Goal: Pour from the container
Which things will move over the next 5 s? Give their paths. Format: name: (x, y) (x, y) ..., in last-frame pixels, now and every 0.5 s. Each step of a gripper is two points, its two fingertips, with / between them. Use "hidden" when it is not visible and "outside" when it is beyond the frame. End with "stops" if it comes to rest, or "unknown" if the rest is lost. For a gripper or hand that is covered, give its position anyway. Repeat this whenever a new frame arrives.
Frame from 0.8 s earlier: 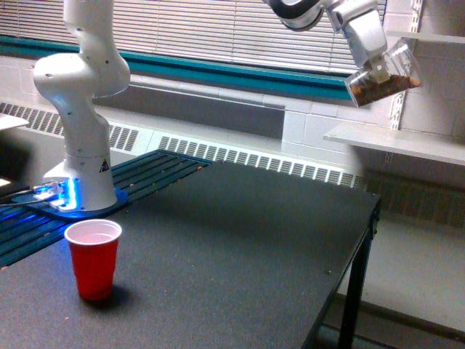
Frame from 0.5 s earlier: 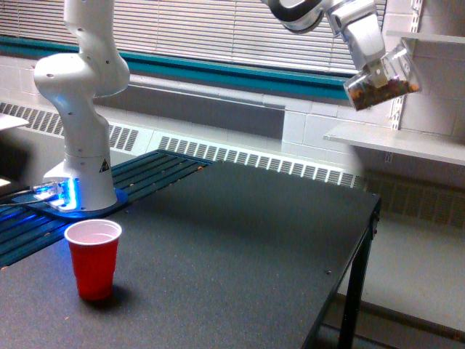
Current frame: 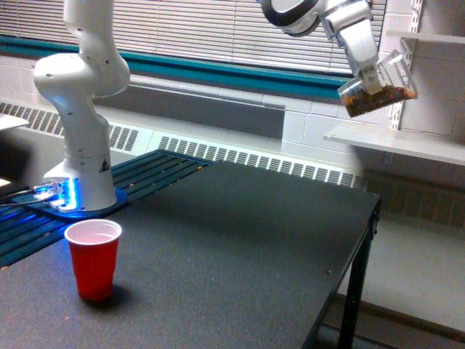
clear plastic jar: (379, 85) (350, 87) (275, 86) (185, 95) (117, 113) (67, 143) (51, 155) (44, 161) (45, 165) (46, 168) (46, 169)
brown nuts: (376, 100) (349, 102) (270, 104) (179, 114) (111, 131) (61, 157) (45, 167) (40, 172) (41, 176) stops
gripper: (373, 96)/(373, 97) (347, 98)/(347, 98) (269, 101)/(271, 101) (183, 107)/(186, 108) (113, 127)/(117, 128) (60, 153)/(64, 154) (40, 167)/(44, 168) (40, 167)/(43, 167) (42, 171)/(45, 172) stops

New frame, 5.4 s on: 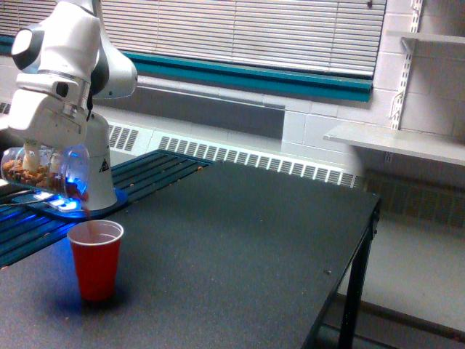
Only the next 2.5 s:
clear plastic jar: (46, 169) (41, 170) (39, 169) (37, 165) (35, 160) (33, 156)
gripper: (42, 173)/(45, 174) (37, 175)/(40, 176) (35, 173)/(37, 173) (37, 173)/(39, 174) (35, 169)/(37, 170) (28, 160)/(30, 161)

